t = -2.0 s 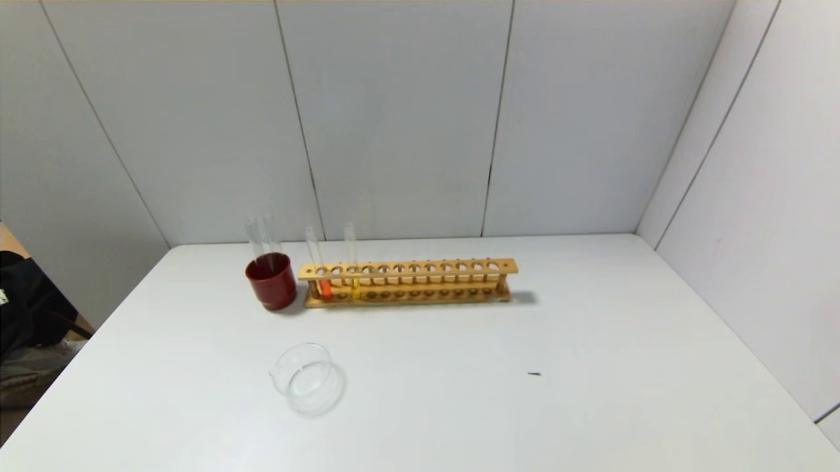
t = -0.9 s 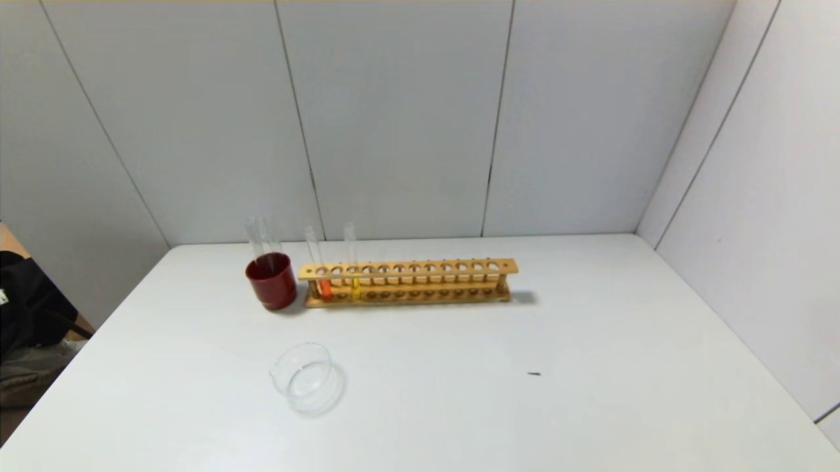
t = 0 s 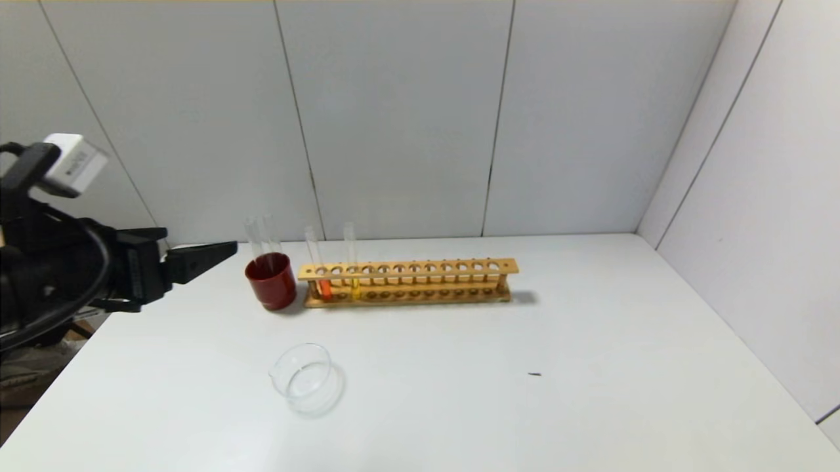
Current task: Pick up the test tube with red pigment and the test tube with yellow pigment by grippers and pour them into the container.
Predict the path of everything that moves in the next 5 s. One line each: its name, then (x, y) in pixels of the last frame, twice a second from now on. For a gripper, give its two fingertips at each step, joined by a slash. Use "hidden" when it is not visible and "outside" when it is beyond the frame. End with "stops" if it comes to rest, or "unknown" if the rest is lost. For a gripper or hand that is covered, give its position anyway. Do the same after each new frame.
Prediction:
test tube with red pigment: (319, 265) (319, 265) (319, 265) (319, 265) (319, 265) (319, 264) (308, 235) (275, 206) (243, 278) (237, 303) (244, 299)
robot's left gripper: (169, 237)/(232, 247) (247, 241)/(296, 248) (270, 238)/(314, 242) (289, 238)/(331, 243) (301, 243)/(330, 246) (317, 243)/(323, 244) (307, 215)/(314, 216) (269, 180)/(278, 181) (241, 257)/(248, 263) (250, 281)/(256, 290) (258, 293)/(262, 303)

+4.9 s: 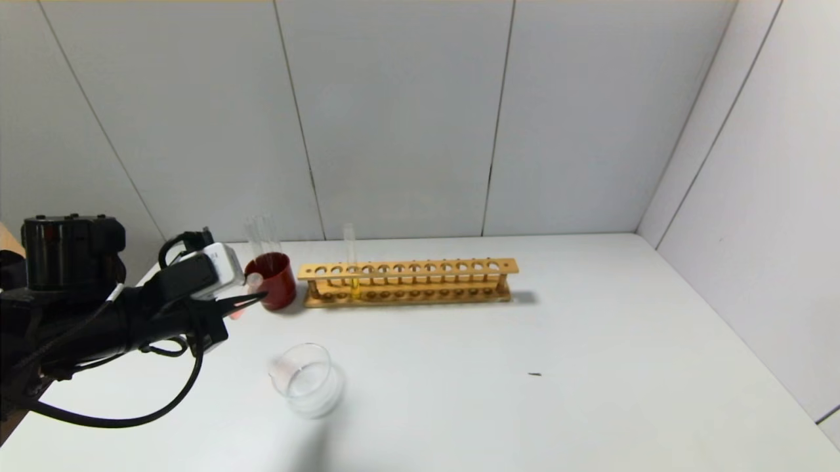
test tube with red pigment: (244, 298) (244, 305) (244, 311) (246, 314) (254, 320) (263, 314) (280, 288) (284, 281) (285, 281) (283, 285) (276, 291)
robot's left gripper: (259, 285)/(263, 294) (258, 301)/(260, 311) (254, 311)/(255, 322) (261, 321)/(262, 332) (269, 318)/(270, 329) (275, 324)/(275, 334) (291, 300)/(291, 309) (294, 291)/(293, 300) (297, 291)/(296, 298) (295, 304)/(293, 311) (289, 307)/(287, 314)

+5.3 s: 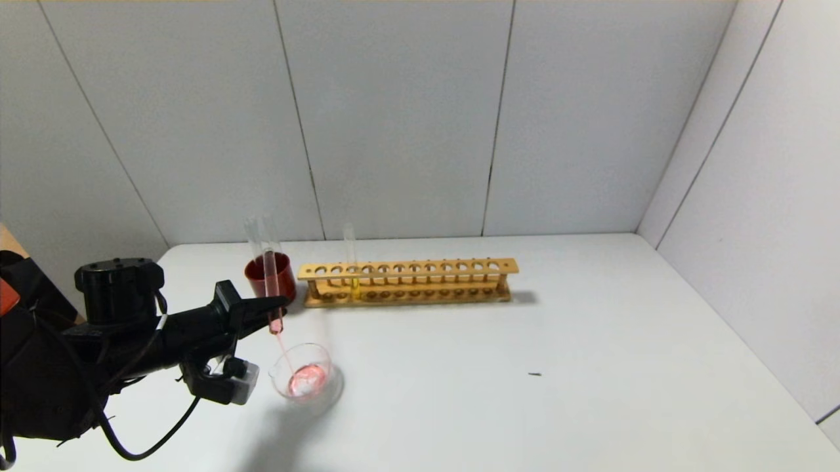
test tube with red pigment: (273, 292) (277, 290) (280, 287) (279, 280) (278, 268) (272, 276) (220, 268) (209, 252) (217, 234) (229, 224) (254, 243)
robot's left gripper: (285, 307)/(283, 314) (289, 309)/(287, 316) (291, 305)/(289, 311) (290, 298)/(288, 303) (290, 290)/(287, 295) (285, 297)/(283, 303) (246, 291)/(246, 300) (185, 234)/(195, 241) (213, 201)/(224, 204) (239, 201)/(249, 203) (254, 218)/(263, 219)

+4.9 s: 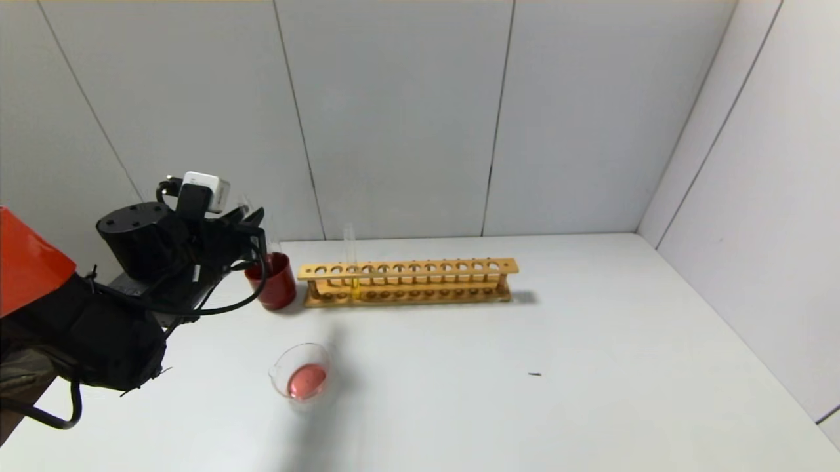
test tube with red pigment: (253, 241) (259, 253) (260, 260) (259, 261) (258, 260) (257, 260) (257, 262) stops
robot's left gripper: (253, 215)/(262, 216) (260, 229)/(269, 230) (265, 238)/(273, 240) (264, 240)/(272, 241) (264, 237)/(272, 238) (263, 237)/(271, 239) (259, 238)/(275, 241) (242, 228)/(291, 238) (228, 200)/(284, 213) (227, 238)/(278, 265) (254, 264)/(300, 297)

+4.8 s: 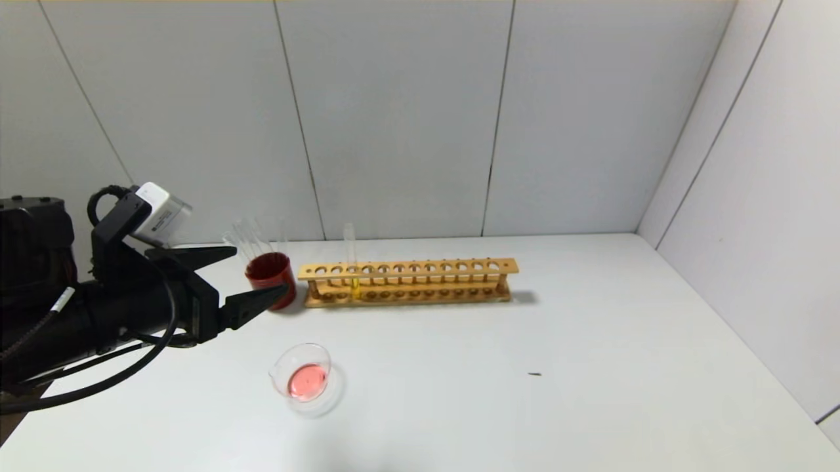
test tube with yellow pigment: (353, 262) (353, 262) (353, 262) (353, 262) (353, 262) (351, 260) (344, 231) (338, 201) (308, 198) (247, 271) (230, 291)
robot's left gripper: (237, 258)/(284, 291) (285, 258)/(328, 287) (324, 242)/(364, 261) (334, 235)/(372, 250) (354, 241)/(366, 246) (362, 244)/(368, 247) (357, 221)/(364, 224) (344, 167)/(352, 170) (300, 176)/(309, 182) (251, 262)/(257, 272) (240, 279)/(245, 290)

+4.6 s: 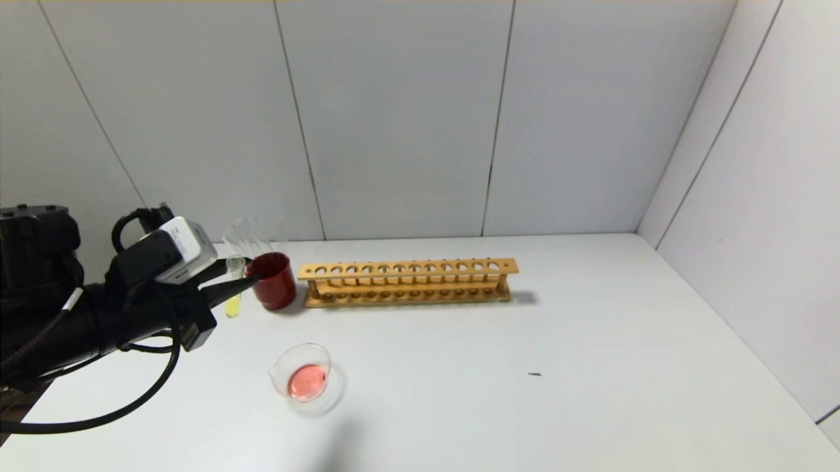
test tube with yellow pigment: (235, 286) (229, 293) (222, 301) (223, 311) (240, 309) (262, 310) (267, 312) (268, 313) (272, 316) (275, 312) (275, 308)
robot's left gripper: (246, 272)/(252, 282) (243, 279)/(248, 289) (247, 296)/(251, 306) (248, 309)/(250, 320) (267, 312)/(268, 322) (284, 313)/(284, 323) (286, 327)/(284, 336) (288, 324)/(285, 334) (290, 331)/(287, 340) (293, 326)/(289, 334) (293, 326)/(289, 333)

